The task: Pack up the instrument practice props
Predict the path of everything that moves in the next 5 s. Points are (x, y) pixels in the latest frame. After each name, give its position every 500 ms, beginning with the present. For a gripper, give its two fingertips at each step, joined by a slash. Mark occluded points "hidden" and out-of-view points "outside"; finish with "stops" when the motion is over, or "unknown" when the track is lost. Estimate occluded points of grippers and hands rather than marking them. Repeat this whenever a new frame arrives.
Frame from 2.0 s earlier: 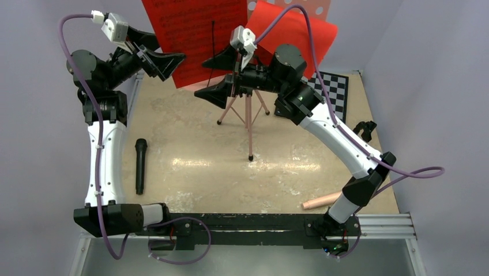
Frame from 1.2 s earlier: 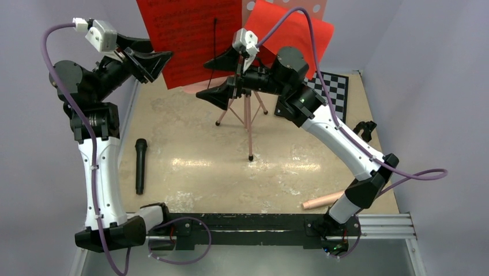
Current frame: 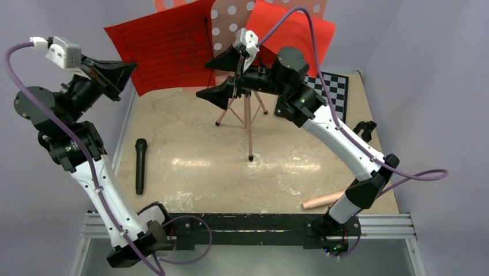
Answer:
red sheet music page: (167, 47) (129, 62) (148, 98) (157, 129) (163, 158) (172, 166) (179, 163) (171, 166) stops
robot's left gripper: (134, 61)/(134, 61) (105, 67)/(105, 67) (117, 98)/(117, 98) (151, 133)/(151, 133) (154, 147)/(154, 147) (158, 162)/(158, 162) (160, 164)/(160, 164) (149, 170)/(149, 170) (144, 172)/(144, 172) (141, 172)/(147, 171) (136, 169)/(147, 167)
robot's right gripper: (196, 93)/(203, 65) (200, 90)/(209, 61) (216, 97)/(228, 67) (239, 115)/(250, 82) (240, 119)/(251, 88) (242, 122)/(253, 91) (242, 124)/(253, 92) (242, 124)/(253, 93) (237, 122)/(247, 92) (237, 121)/(247, 91) (237, 119)/(247, 88)

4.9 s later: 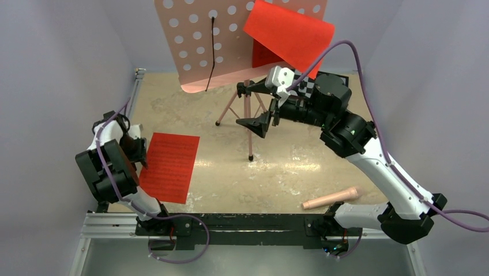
red sheet music page: (288, 37) (288, 37) (288, 37) (288, 37) (288, 38) (285, 41) (284, 41) (283, 41) (282, 41) (278, 42) (274, 46)
robot's left gripper: (136, 169)/(147, 167) (128, 120)/(140, 120) (115, 94)/(135, 100) (145, 66)/(157, 77) (149, 55)/(167, 66) (171, 44)/(179, 51) (181, 35)/(181, 35) (178, 38)/(178, 38) (173, 43)/(174, 45) (162, 36)/(170, 46) (154, 27)/(165, 37)
robot's right gripper: (237, 119)/(247, 88) (275, 107)/(292, 71) (321, 70)/(352, 44) (333, 60)/(360, 46) (317, 74)/(339, 55) (310, 63)/(328, 48) (304, 63)/(320, 47) (302, 68)/(319, 50) (305, 55)/(323, 38) (300, 55)/(310, 36) (302, 74)/(310, 53)

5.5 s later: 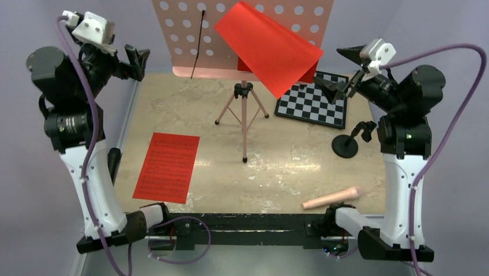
red sheet music page: (270, 50) (270, 50) (270, 50) (275, 43) (278, 40) (280, 38) (294, 31) (315, 20) (348, 4) (338, 43) (323, 92)
robot's left gripper: (114, 34)/(147, 49) (189, 70)/(203, 93) (242, 77)/(249, 100) (266, 64)/(276, 84) (270, 55)/(280, 75) (279, 54)/(288, 74) (290, 57)/(297, 81) (288, 55)/(295, 80) (263, 40)/(279, 69) (216, 35)/(239, 71) (226, 102)/(230, 140)
robot's right gripper: (314, 76)/(338, 49) (309, 79)/(328, 46) (299, 69)/(314, 39) (304, 49)/(328, 17) (304, 37)/(317, 19) (309, 28)/(311, 26) (319, 22)/(319, 22) outside outside outside (334, 83)/(334, 83)

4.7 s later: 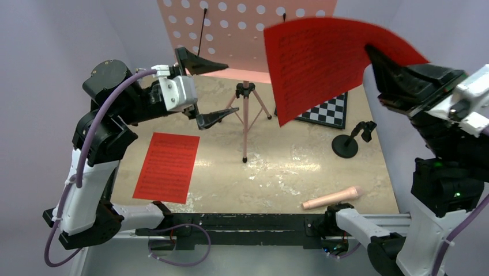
red sheet music page: (332, 62) (315, 117) (303, 127) (301, 125) (297, 120) (275, 136) (230, 151) (185, 166) (179, 167) (174, 168) (168, 168)
robot's left gripper: (227, 66)/(238, 106) (232, 117)/(236, 148) (251, 104)/(256, 126) (252, 95)/(259, 119) (264, 110)/(265, 115) (246, 137)/(246, 137) (202, 172)/(202, 172) (171, 162)/(171, 162) (159, 163)/(159, 163) (151, 165)/(151, 165) (135, 164)/(156, 166)
robot's right gripper: (370, 38)/(370, 38) (327, 105)/(327, 105) (324, 112)/(324, 112) (321, 115)/(321, 114) (320, 115)/(320, 115) (306, 131)/(326, 108) (308, 126)/(329, 103) (306, 120)/(328, 98) (305, 114)/(327, 92) stops

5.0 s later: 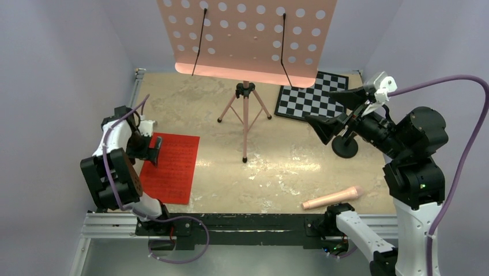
pink music stand: (246, 62) (246, 62) (246, 61) (246, 61) (246, 61) (247, 61) (245, 61) (240, 62) (242, 66) (245, 69) (252, 71)
robot's left gripper: (135, 163)/(156, 166) (136, 111)/(161, 123) (138, 50)/(159, 65) (148, 84)/(165, 87) (200, 104)/(210, 116) (218, 100)/(224, 115) (229, 104)/(231, 113) (228, 108)/(229, 112) (223, 116)/(223, 119) (223, 129)/(223, 132) (224, 134)/(224, 142)
robot's right gripper: (306, 113)/(328, 91) (303, 123)/(323, 108) (297, 91)/(314, 80) (298, 107)/(316, 96) (295, 149)/(306, 126) (273, 152)/(277, 129) (247, 124)/(259, 105) (242, 118)/(255, 102) (242, 112)/(255, 98) (246, 113)/(256, 98) (250, 111)/(259, 95)

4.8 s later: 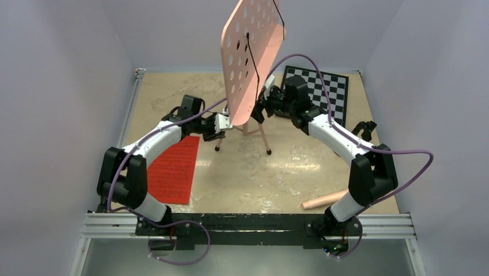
pink music stand: (251, 70) (256, 72) (255, 72) (253, 72) (253, 74) (256, 73) (259, 69) (260, 67) (257, 70) (255, 70) (253, 67)
robot's left gripper: (225, 131)/(226, 138) (217, 118)/(220, 132) (230, 96)/(233, 107) (245, 98)/(245, 103) (242, 100)/(243, 103) (234, 102)/(235, 105) (224, 109)/(225, 111) (223, 112)/(224, 114) (220, 116)/(222, 119) stops
robot's right gripper: (248, 112)/(257, 96) (255, 112)/(265, 95) (257, 115)/(263, 102) (257, 118)/(261, 106) (256, 115)/(261, 103) (266, 121)/(276, 102) (275, 135)/(285, 117) (268, 148)/(271, 131) (258, 142)/(259, 126) (241, 131)/(243, 118) (242, 120)/(246, 110)

